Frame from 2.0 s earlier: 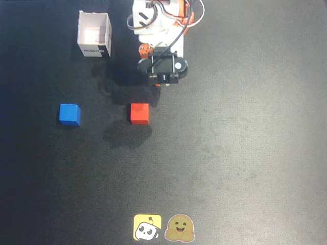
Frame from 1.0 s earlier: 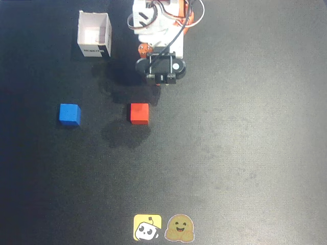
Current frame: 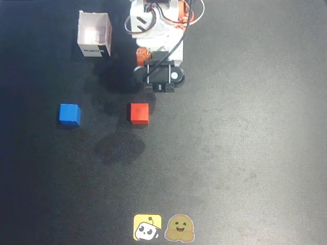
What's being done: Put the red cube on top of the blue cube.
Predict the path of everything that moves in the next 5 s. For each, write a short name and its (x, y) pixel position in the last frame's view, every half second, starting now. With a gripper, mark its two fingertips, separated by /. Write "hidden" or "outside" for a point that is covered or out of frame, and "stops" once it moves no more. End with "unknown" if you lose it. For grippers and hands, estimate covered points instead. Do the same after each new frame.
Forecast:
red cube: (139, 113) (139, 113) (139, 113) (139, 113) (139, 113) (139, 113) (139, 113) (141, 113) (139, 112) (126, 106) (101, 98)
gripper: (164, 86)/(149, 85) (164, 92)/(148, 91) (159, 105)/(142, 104) (154, 119)/(129, 117) (151, 124)/(127, 121) (152, 124)/(129, 121) (152, 119)/(131, 116) (151, 116)/(138, 114) (149, 114)/(136, 111) (135, 108)/(121, 104) (113, 101)/(100, 94)

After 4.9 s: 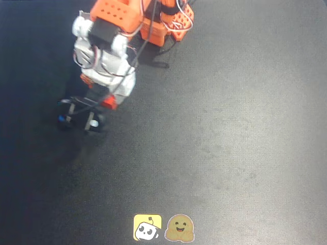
red cube: (107, 99) (80, 95) (65, 95) (62, 99) (63, 105) (65, 108) stops
gripper: (117, 102)/(104, 96) (89, 99)/(76, 92) (74, 99)/(60, 93) (71, 103)/(56, 99) (73, 112)/(58, 107) (74, 115)/(59, 111) (75, 115)/(62, 111) (76, 115)/(60, 110) (75, 113)/(58, 108) (75, 110)/(58, 105) (72, 104)/(53, 97)

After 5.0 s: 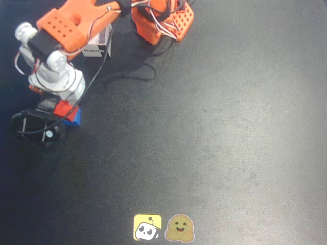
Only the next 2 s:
gripper: (72, 104)/(53, 97) (88, 93)/(76, 89) (123, 85)/(122, 85) (146, 88)/(146, 88) (159, 88)/(159, 88)

